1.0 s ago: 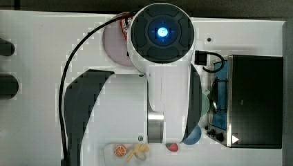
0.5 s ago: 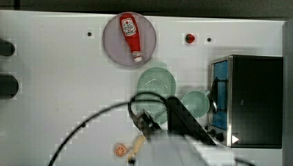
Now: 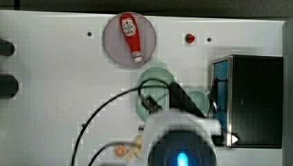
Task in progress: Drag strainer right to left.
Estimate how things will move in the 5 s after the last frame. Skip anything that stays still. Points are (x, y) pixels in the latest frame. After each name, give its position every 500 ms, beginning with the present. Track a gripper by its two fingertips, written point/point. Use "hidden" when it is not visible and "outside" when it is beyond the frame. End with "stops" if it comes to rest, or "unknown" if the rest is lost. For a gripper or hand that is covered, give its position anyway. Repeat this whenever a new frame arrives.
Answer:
green oval strainer: (156, 95) (156, 95) (156, 95) (156, 95) (154, 95) (141, 93) (119, 96) (104, 97) (92, 96) (80, 96) (68, 96)
gripper: (173, 132)/(153, 106) (163, 128)/(154, 107) (153, 112)/(148, 92) (152, 110)/(150, 92) (143, 112)/(140, 94) (129, 111)/(128, 92) (110, 114)/(109, 96) (95, 111)/(94, 93) (83, 111)/(83, 93) (65, 111)/(65, 93) (59, 110)/(59, 92)

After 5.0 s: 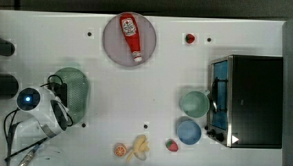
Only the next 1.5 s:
green oval strainer: (67, 96) (61, 96) stops
gripper: (59, 110)/(59, 92) (53, 111)/(52, 93) (67, 114)/(62, 96) (107, 81)/(93, 54)

